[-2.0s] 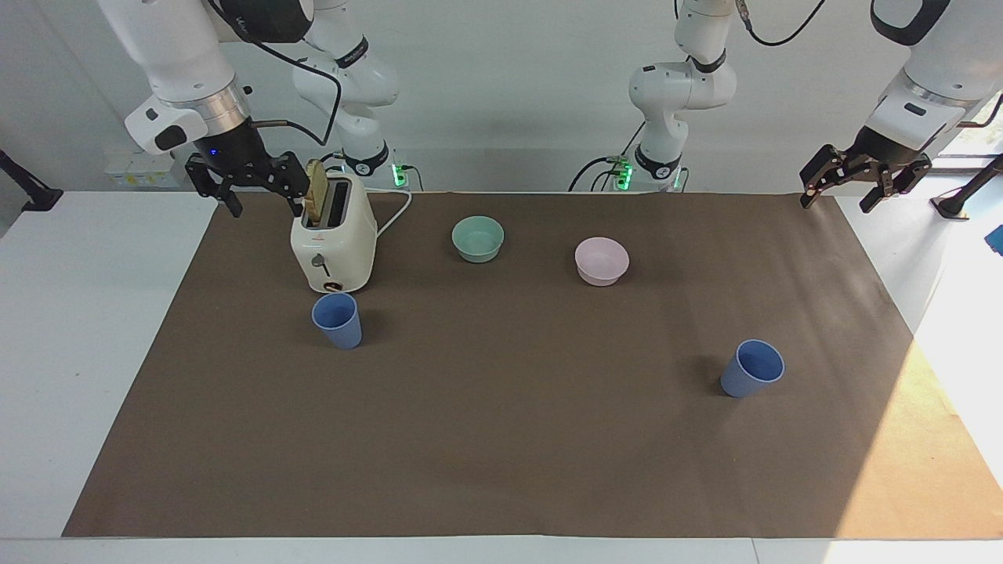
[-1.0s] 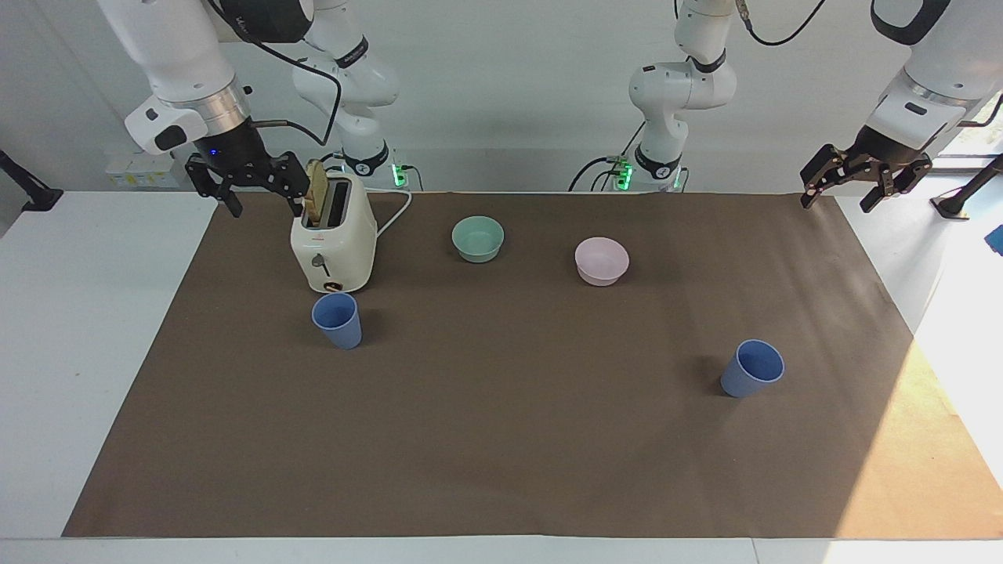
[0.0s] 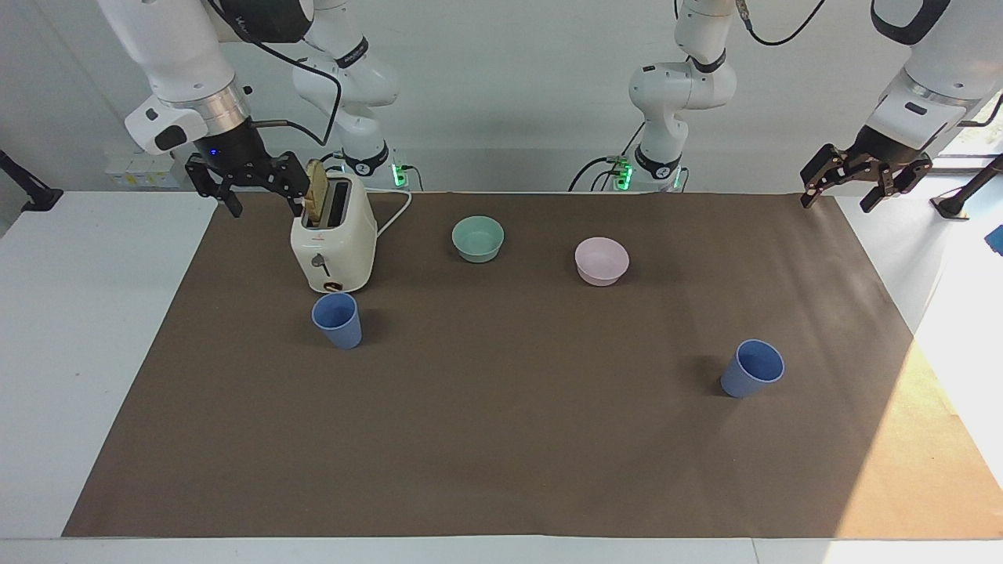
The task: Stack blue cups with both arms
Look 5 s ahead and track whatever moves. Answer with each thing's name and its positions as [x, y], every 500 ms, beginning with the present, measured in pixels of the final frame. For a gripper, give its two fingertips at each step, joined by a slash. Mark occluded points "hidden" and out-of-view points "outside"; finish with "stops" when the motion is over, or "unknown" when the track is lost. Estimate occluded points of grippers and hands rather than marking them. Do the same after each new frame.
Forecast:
robot's left gripper: [810, 204]/[865, 206] [810, 204]/[865, 206] [810, 204]/[865, 206] [810, 204]/[865, 206] [810, 204]/[866, 206] [814, 203]/[869, 206] [814, 203]/[869, 206] [814, 203]/[869, 206] [814, 203]/[869, 206] [815, 206]/[871, 209] [804, 242]/[859, 245]

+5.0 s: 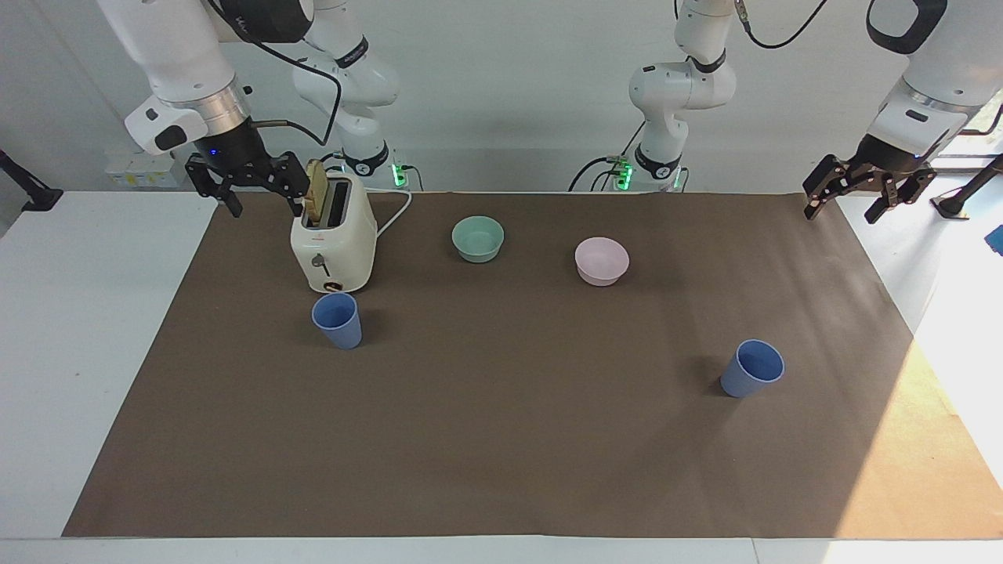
blue cup: [752, 368] [752, 368] [752, 368] [752, 368] [750, 366] [703, 349] [591, 330] [552, 329] stops
robot's left gripper: [802, 247]/[857, 250] [778, 311]/[830, 315] [756, 367]/[806, 371] [758, 369]/[804, 373] [769, 371]/[775, 372] [727, 354]/[729, 354] [602, 331]/[604, 331] [568, 328]/[580, 325] [575, 330]/[616, 323] [688, 289]/[737, 293] [768, 248]/[823, 254]
robot's right gripper: [240, 213]/[297, 213] [240, 213]/[297, 213] [240, 213]/[297, 213] [240, 213]/[297, 213] [240, 213]/[297, 213] [240, 213]/[297, 213] [240, 213]/[297, 213] [240, 213]/[297, 213] [240, 213]/[297, 213] [240, 213]/[297, 213] [261, 247]/[312, 248]

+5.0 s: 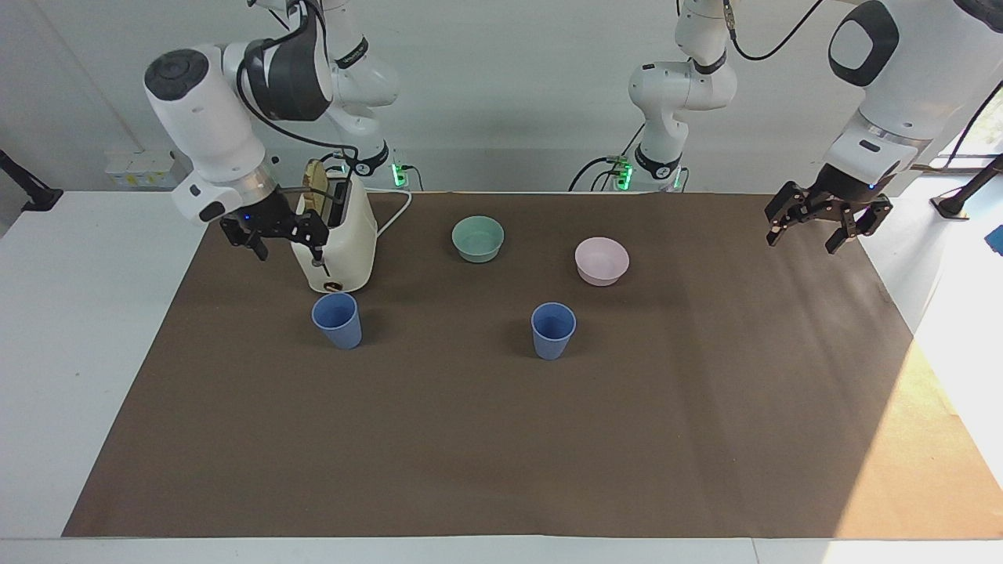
blue cup: [337, 320] [337, 320] [337, 320] [337, 320] [337, 320] [337, 320] [337, 320] [333, 321] [329, 327] [365, 315] [438, 305]
robot's left gripper: [772, 245]/[826, 251] [783, 222]/[839, 228] stops
robot's right gripper: [263, 252]/[314, 252] [279, 292]/[326, 293] [283, 303]/[327, 304] [284, 320]/[327, 321] [285, 320]/[329, 322] [285, 321]/[328, 322] [286, 321]/[327, 323] [306, 325]/[312, 325] [308, 326]/[310, 326] [351, 304]/[354, 305] [442, 295]/[444, 295]

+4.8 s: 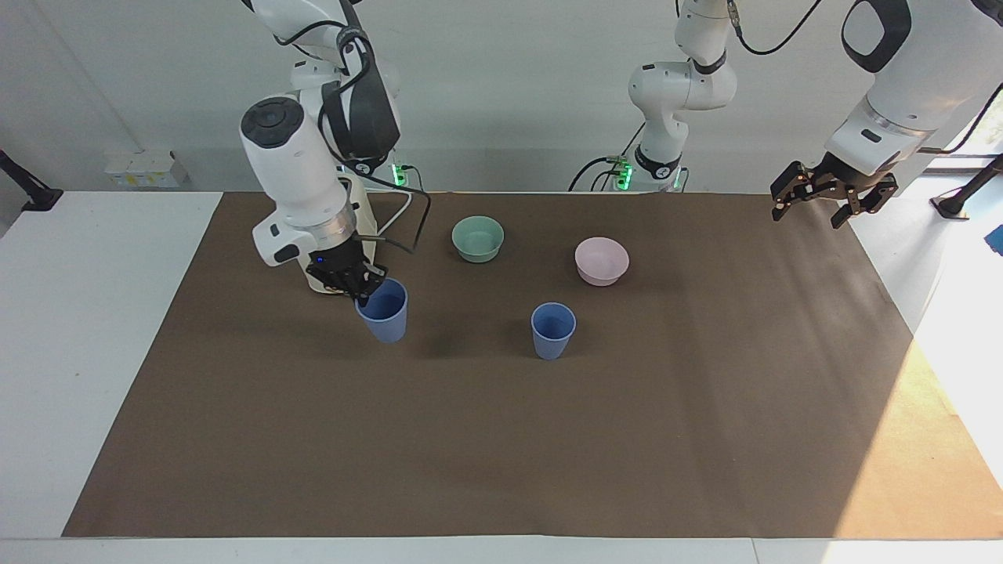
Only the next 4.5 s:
blue cup: [382, 309] [495, 301] [537, 309] [555, 310] [560, 307] [561, 307] [558, 315] [554, 324] stops
robot's right gripper: [397, 299]/[400, 300] [471, 292]/[474, 293] [524, 303]/[527, 303] [535, 303]/[538, 304] [539, 302]/[541, 302] [536, 302]/[539, 302] [530, 303]/[538, 304] [497, 299]/[544, 304] [402, 259]/[454, 265] [280, 215]/[336, 219]

